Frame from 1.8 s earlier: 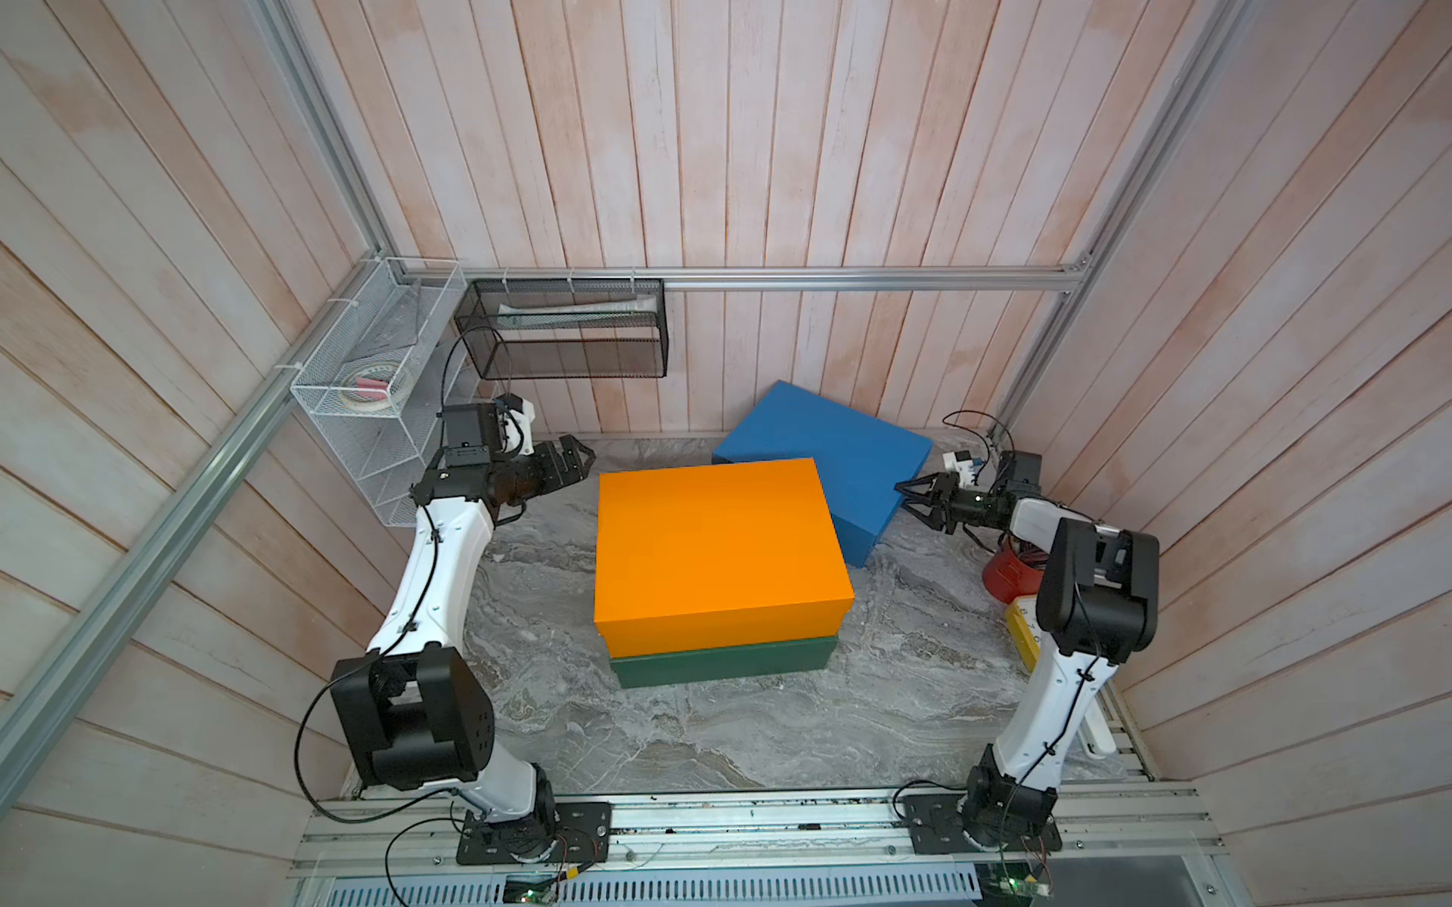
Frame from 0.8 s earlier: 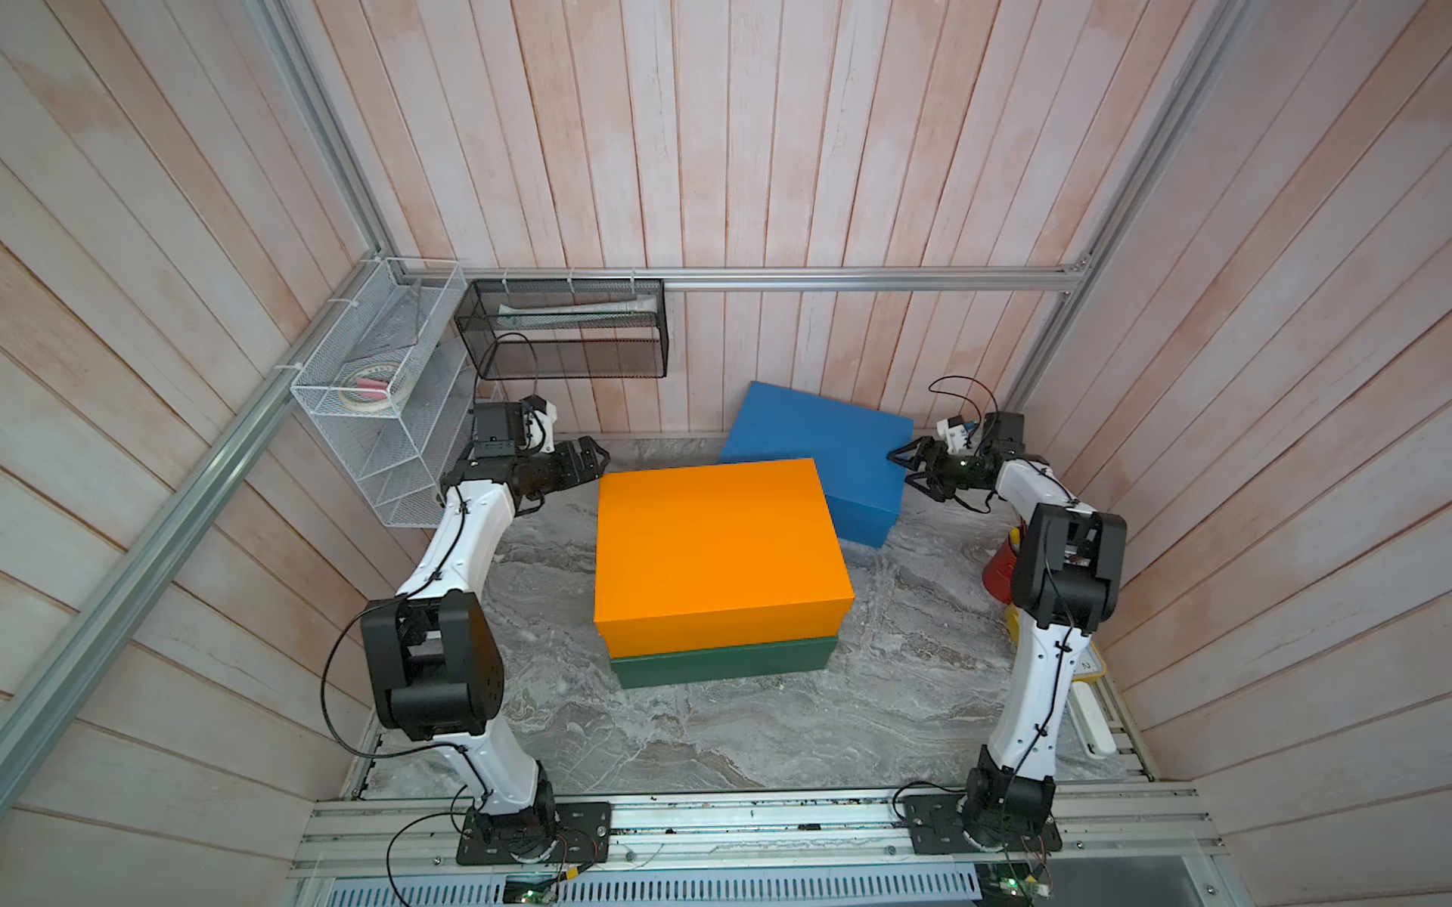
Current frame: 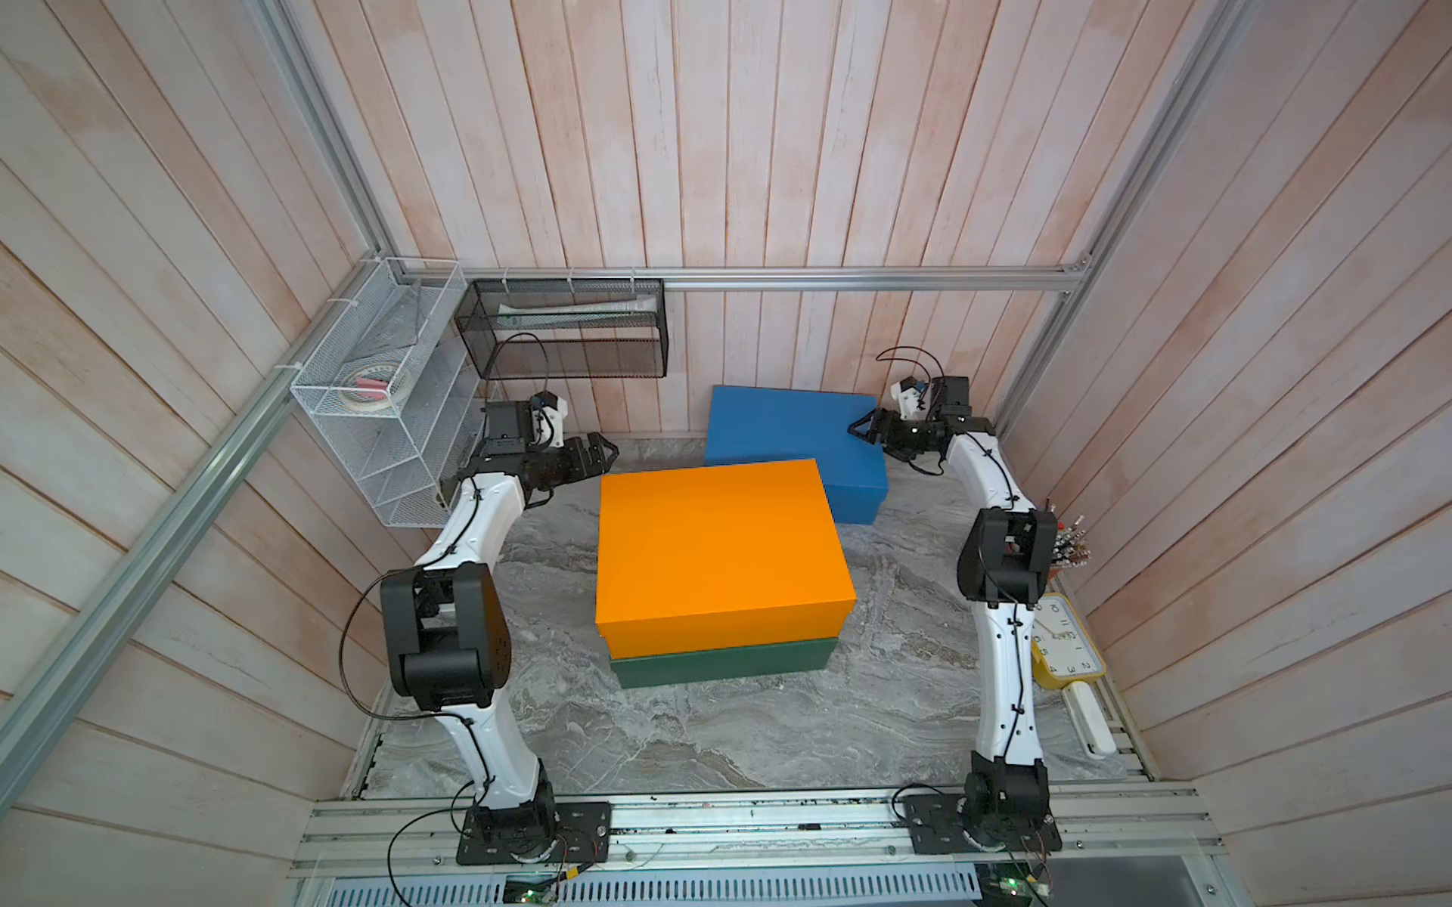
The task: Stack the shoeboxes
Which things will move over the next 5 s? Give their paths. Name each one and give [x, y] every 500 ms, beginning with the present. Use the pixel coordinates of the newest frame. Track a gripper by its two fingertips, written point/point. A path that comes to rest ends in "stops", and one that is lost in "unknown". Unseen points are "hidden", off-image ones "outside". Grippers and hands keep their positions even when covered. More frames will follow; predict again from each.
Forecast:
blue shoebox: [794, 456] [757, 456] [744, 456] [743, 456] [721, 456] [710, 456] stops
robot's left gripper: [575, 464]/[616, 450] [590, 467]/[627, 454] [604, 465]/[636, 447] [612, 471]/[640, 448] [605, 466]/[629, 440] [607, 475]/[628, 448] [622, 469]/[636, 440] stops
robot's right gripper: [848, 429]/[870, 442] [809, 432]/[830, 445] [799, 434]/[820, 452] [812, 431]/[829, 453] [785, 431]/[799, 452] [777, 434]/[791, 455] [777, 431]/[790, 451] [777, 438]/[793, 458] [776, 436]/[791, 457] stops

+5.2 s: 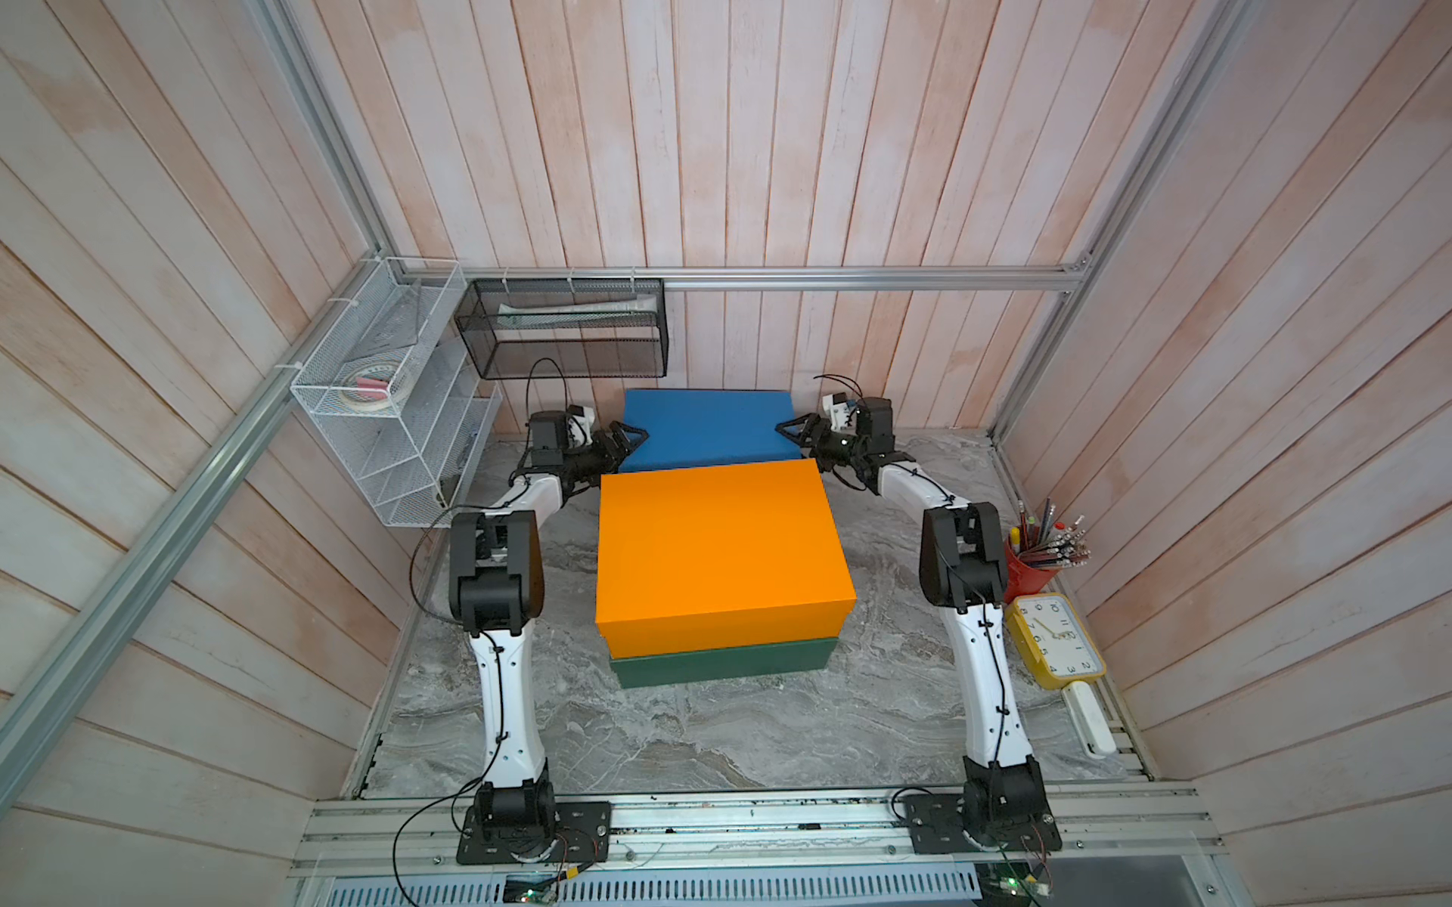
blue shoebox: [710, 449] [710, 422] [710, 420] [710, 422] [710, 424] [708, 428] stops
robot's left gripper: [627, 460]/[647, 433] [626, 436]/[648, 409] [626, 440]/[647, 410] [621, 435]/[641, 403] [621, 439]/[641, 407] [622, 449]/[640, 416] [620, 444]/[636, 410] [620, 462]/[637, 427] stops
robot's right gripper: [774, 427]/[786, 446] [783, 382]/[790, 400] [784, 378]/[789, 398] [782, 389]/[788, 410] [783, 394]/[789, 411] stops

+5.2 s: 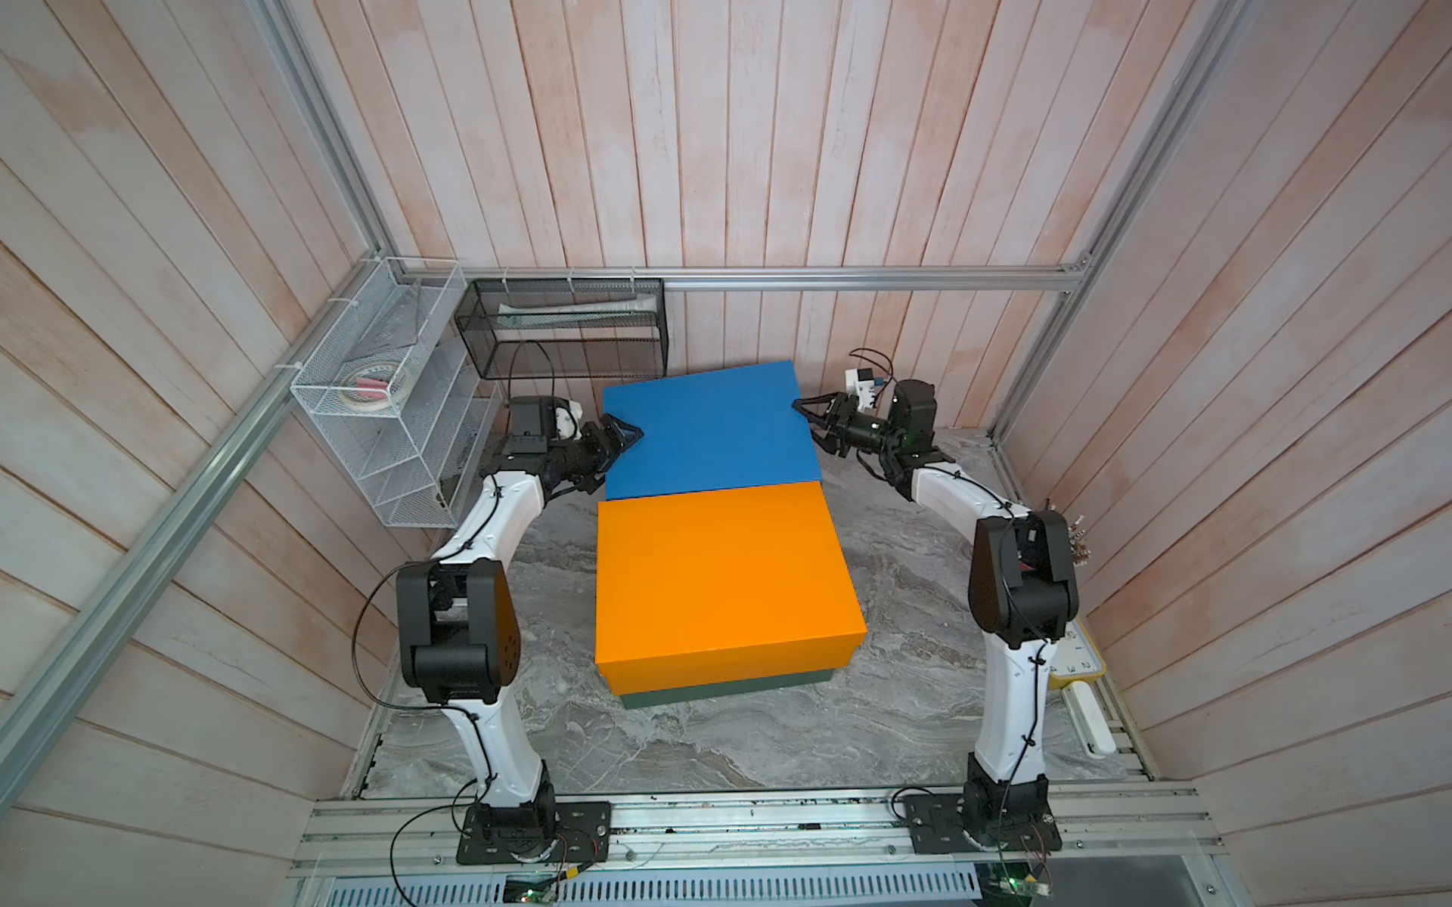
blue shoebox: [710, 440] [718, 438] [735, 433] [746, 436] [755, 435] [759, 428] [764, 421] [767, 412] [770, 401] [771, 392] [773, 386]
robot's left gripper: [620, 464]/[644, 432] [626, 450]/[652, 421] [645, 437]/[674, 411] [655, 434]/[685, 408] [666, 434]/[697, 409] [672, 420]/[705, 396] [675, 420]/[708, 396] [674, 411]/[708, 387] [671, 400]/[707, 376] [670, 393]/[708, 369] [665, 389]/[705, 364]
robot's right gripper: [791, 404]/[793, 420] [797, 404]/[800, 421] [815, 407]/[817, 424] [824, 405]/[825, 421] [834, 412]/[835, 429] [843, 405]/[844, 422] [851, 387]/[851, 404] [855, 379]/[855, 395] [860, 366]/[860, 383] [866, 354]/[866, 371] [866, 345]/[866, 363]

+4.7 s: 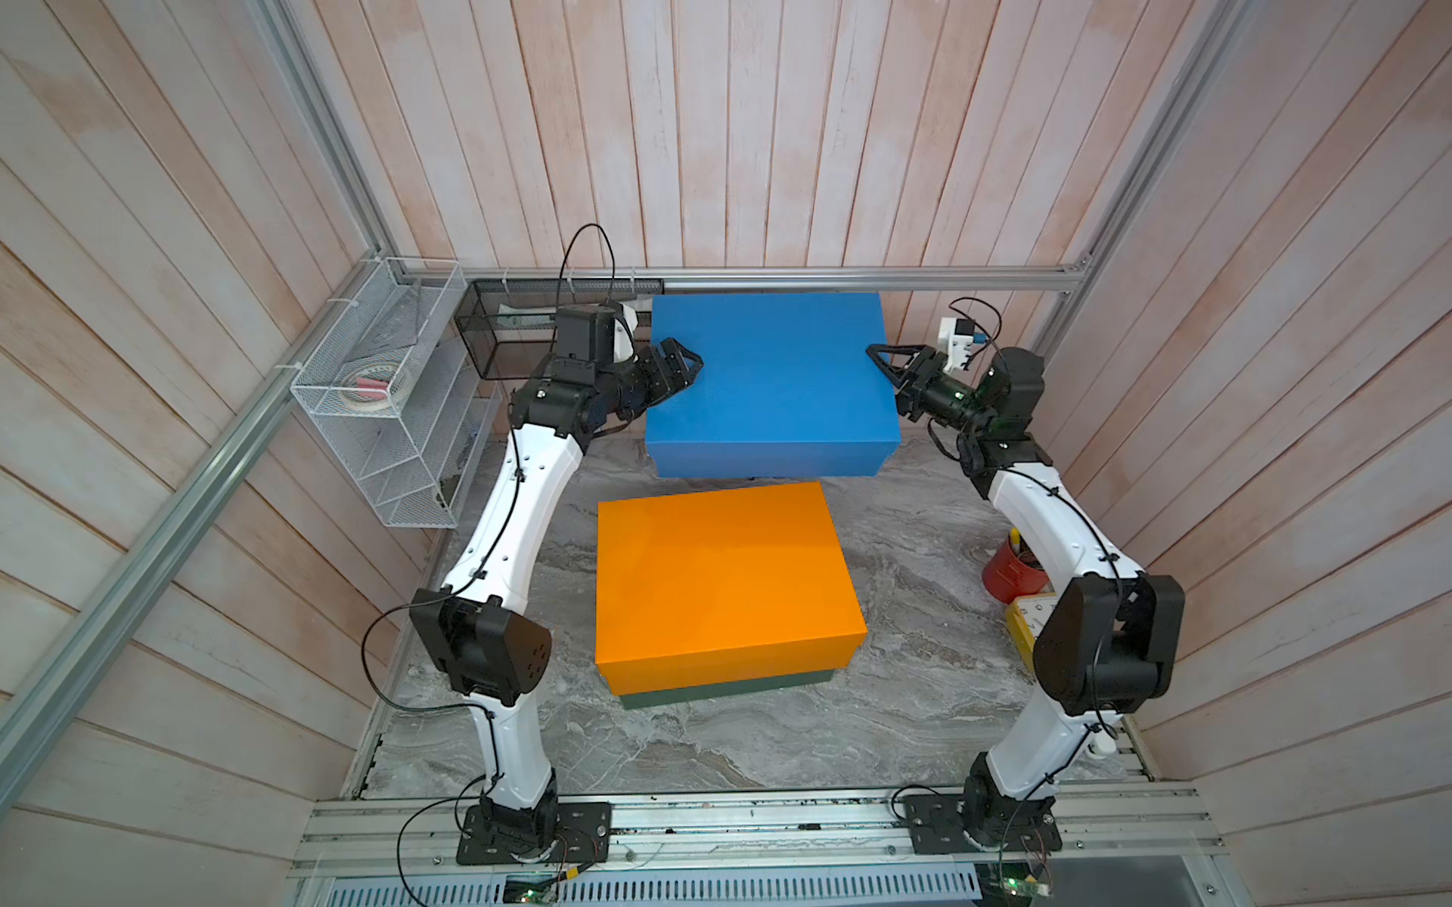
blue shoebox: [771, 388] [765, 395] [735, 432] [721, 462] [719, 489] [717, 511] [721, 522] [725, 530] stops
robot's left gripper: [665, 387]/[704, 363] [654, 397]/[696, 372] [618, 449]/[664, 421] [600, 473]/[649, 443] [594, 500]/[644, 470] [595, 517]/[645, 487] [601, 530]/[650, 500] [604, 534]/[653, 505] stops
robot's right gripper: [864, 349]/[864, 367] [857, 347]/[858, 365] [828, 382]/[829, 401] [821, 403]/[823, 422] [814, 433]/[818, 454] [816, 451]/[821, 473] [822, 462]/[829, 485] [827, 469]/[833, 492] [825, 471]/[831, 494] [831, 478]/[836, 503] [830, 475]/[837, 505]

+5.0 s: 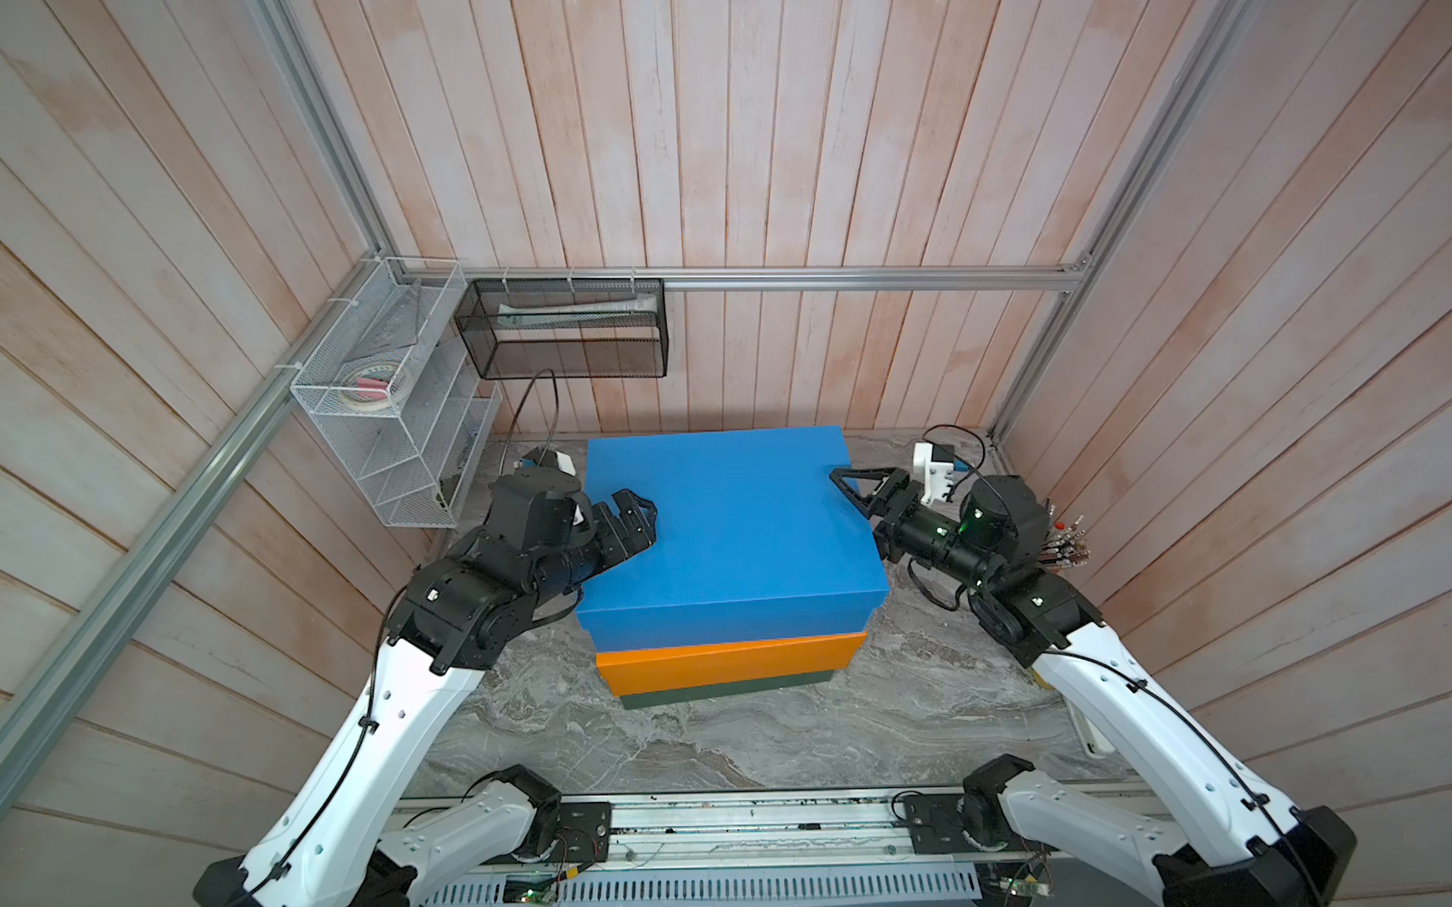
robot's left gripper: [603, 542]/[659, 511] [606, 544]/[660, 513] [604, 544]/[653, 512] [594, 548]/[646, 518] [588, 543]/[644, 516] [577, 535]/[630, 509] [575, 537]/[625, 512] [567, 534]/[620, 512] [539, 528]/[596, 502] [516, 513]/[563, 479] [523, 581]/[559, 545]
robot's right gripper: [830, 475]/[837, 505] [831, 483]/[839, 507] [826, 491]/[840, 512] [822, 494]/[837, 515] [820, 498]/[834, 519] [816, 500]/[829, 520] [816, 500]/[829, 520] [813, 500]/[828, 524] [814, 500]/[828, 523] [818, 491]/[831, 516] [820, 483]/[829, 509]

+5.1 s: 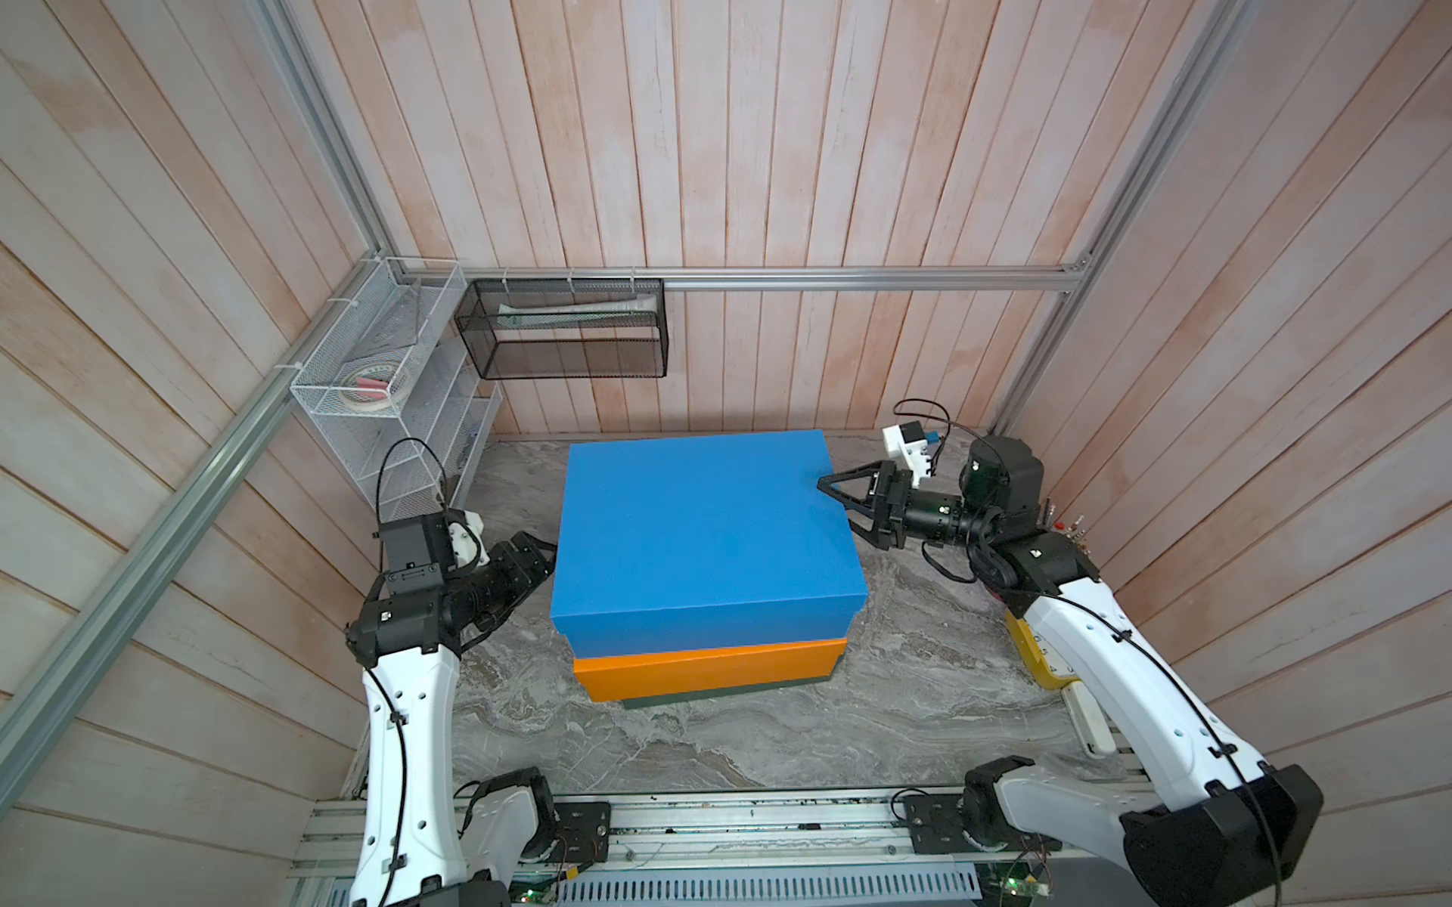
robot's left gripper: [524, 586]/[558, 551] [550, 613]/[564, 598] [572, 629]/[579, 623] [586, 633]/[592, 628] [594, 620]/[600, 614] [597, 610]/[604, 605] [576, 612]/[598, 596] [542, 582]/[580, 555] [519, 577]/[570, 548] [497, 587]/[549, 562] [515, 570]/[571, 557]
robot's right gripper: [820, 482]/[830, 508] [854, 460]/[861, 484] [856, 560]/[857, 561] [819, 570]/[819, 570] [822, 555]/[822, 556] [825, 554]/[825, 555] [828, 553]/[831, 559] [861, 508]/[878, 533] [890, 488]/[920, 510] [930, 538]/[981, 551] [934, 554]/[987, 565]

